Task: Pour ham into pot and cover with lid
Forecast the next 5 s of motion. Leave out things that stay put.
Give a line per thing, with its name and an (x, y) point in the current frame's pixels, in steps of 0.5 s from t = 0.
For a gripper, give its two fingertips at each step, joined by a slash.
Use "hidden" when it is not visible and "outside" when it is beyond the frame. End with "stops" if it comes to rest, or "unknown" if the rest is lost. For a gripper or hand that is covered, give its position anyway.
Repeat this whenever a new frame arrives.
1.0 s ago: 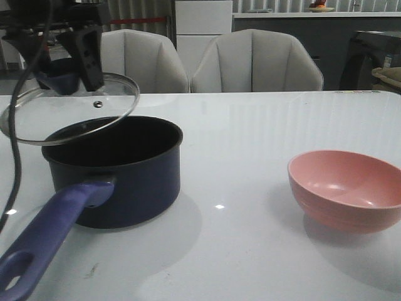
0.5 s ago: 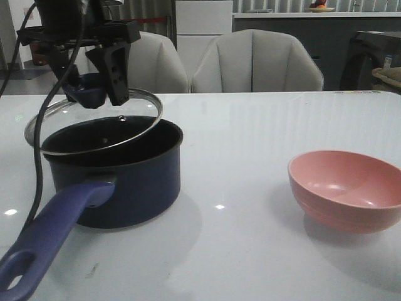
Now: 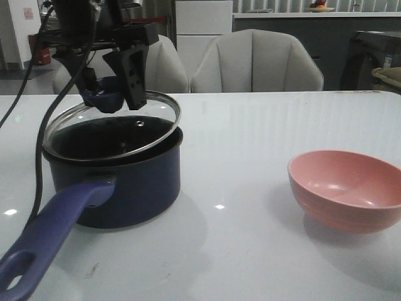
glass lid with blue knob: (112, 123) (114, 128) (115, 131) (113, 132) stops
robot's left gripper: (121, 91)/(149, 90) (124, 96)/(152, 96) (120, 104)/(150, 104) (115, 94)/(153, 95) (102, 76)/(140, 79) outside outside stops

